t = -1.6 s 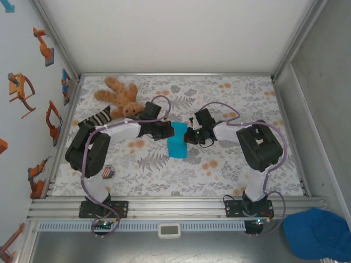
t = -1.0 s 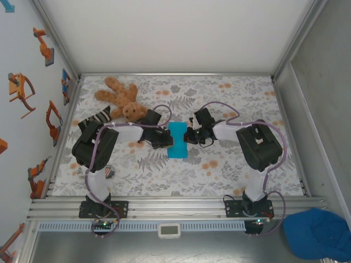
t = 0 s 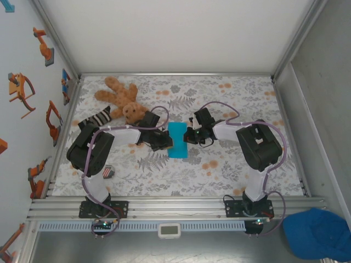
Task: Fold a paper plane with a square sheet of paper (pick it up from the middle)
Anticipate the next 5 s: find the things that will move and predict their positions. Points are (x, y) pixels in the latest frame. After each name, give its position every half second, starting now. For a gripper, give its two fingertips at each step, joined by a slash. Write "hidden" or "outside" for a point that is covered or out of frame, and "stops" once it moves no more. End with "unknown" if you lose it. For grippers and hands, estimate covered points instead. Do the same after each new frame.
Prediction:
robot's left gripper: (173, 146)/(173, 146) (163, 154)/(163, 154) (171, 146)/(171, 146) (173, 154)/(173, 154) (162, 163)/(162, 163) (167, 135)/(169, 134) (172, 138)/(175, 137) (172, 140)/(175, 138) (169, 138)/(172, 136) stops
robot's right gripper: (185, 142)/(185, 142) (185, 142)/(185, 142) (185, 142)/(185, 142) (185, 142)/(185, 142) (185, 142)/(185, 142) (186, 129)/(189, 131) (191, 123)/(199, 126) (192, 129)/(200, 132) (190, 145)/(196, 149) (185, 146)/(189, 149) (183, 145)/(185, 146)

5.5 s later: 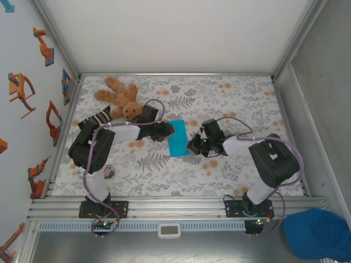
robot's right gripper: (186, 148)/(187, 148) (189, 150)/(189, 151) (184, 145)/(184, 145) (178, 144)/(178, 144) stops

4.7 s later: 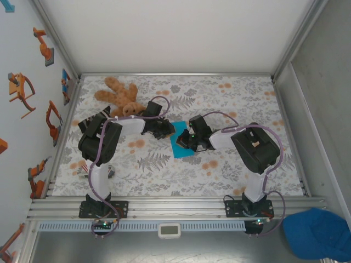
robot's left gripper: (173, 134)/(175, 133) (162, 125)/(166, 122) (155, 128)/(159, 126) (169, 136)/(171, 134) (175, 139)/(175, 139) (173, 141)/(173, 141) (173, 141)/(173, 141) (173, 141)/(173, 141) (173, 141)/(173, 141) (174, 132)/(177, 131) (181, 145)/(181, 145)
robot's right gripper: (176, 143)/(176, 143) (174, 141)/(177, 143) (172, 138)/(177, 142) (177, 143)/(177, 143) (177, 143)/(178, 143) (177, 143)/(178, 143) (177, 143)/(178, 143) (182, 140)/(182, 140) (185, 141)/(185, 141) stops

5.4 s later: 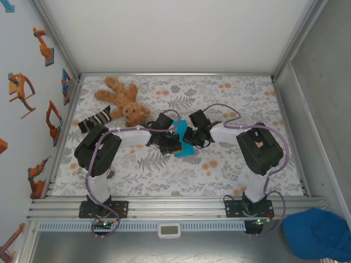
robot's left gripper: (182, 151)/(182, 151) (179, 152)/(179, 152) (179, 153)/(179, 153) (179, 153)/(179, 153) (179, 153)/(179, 153) (178, 152)/(178, 152) (179, 153)/(179, 153) (175, 153)/(175, 153) (178, 151)/(178, 151) stops
robot's right gripper: (186, 141)/(186, 141) (186, 141)/(186, 141) (186, 141)/(186, 141) (183, 134)/(183, 134) (180, 144)/(180, 144) (181, 145)/(181, 145) (181, 145)/(181, 145) (181, 145)/(181, 145) (181, 144)/(181, 144) (180, 141)/(180, 141) (180, 146)/(180, 146)

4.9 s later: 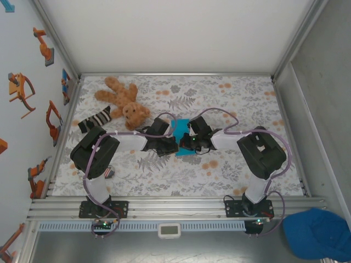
folded blue paper: (183, 137) (183, 137) (183, 137) (183, 137) (183, 137) (183, 136) (183, 136) (183, 136) (183, 136) (183, 129) (180, 106)
robot's left gripper: (178, 151)/(178, 151) (178, 151)/(178, 151) (178, 151)/(178, 151) (179, 146)/(179, 146) (176, 139)/(176, 139) (175, 139)/(175, 139) (175, 139)/(175, 139) (175, 139)/(175, 139) (175, 139)/(175, 139) (163, 130)/(171, 125) (163, 119)/(171, 111)
robot's right gripper: (180, 146)/(180, 146) (182, 145)/(182, 145) (198, 129)/(198, 130) (197, 131)/(198, 132) (191, 132)/(196, 136) (185, 136)/(189, 139) (184, 136)/(189, 140) (183, 136)/(186, 139) (185, 137)/(186, 138) (184, 131)/(184, 131) (184, 102)/(184, 102)

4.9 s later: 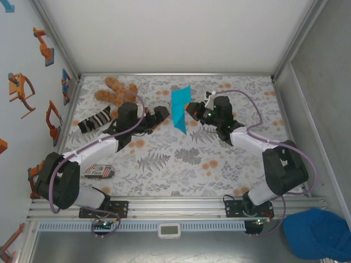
folded blue paper: (180, 108) (179, 100) (180, 96) (178, 99) (164, 106) (160, 116) (161, 125) (161, 127) (162, 128) (171, 134) (180, 138)
robot's left gripper: (161, 122)/(170, 114) (172, 111)/(177, 104) (175, 107)/(177, 104) (175, 105)/(175, 105) (162, 115)/(162, 114) (157, 122)/(157, 122) (169, 134)/(174, 136) (147, 128)/(159, 125) (122, 135)/(138, 125) (127, 136)/(142, 126) (145, 138)/(159, 130)
robot's right gripper: (184, 107)/(184, 107) (183, 97)/(183, 97) (184, 95)/(184, 95) (187, 94)/(188, 99) (206, 103)/(215, 110) (225, 116)/(236, 123) (228, 118)/(239, 126) (190, 125)/(197, 128) (153, 133)/(158, 134) (165, 142)/(171, 142) (175, 135)/(180, 135)

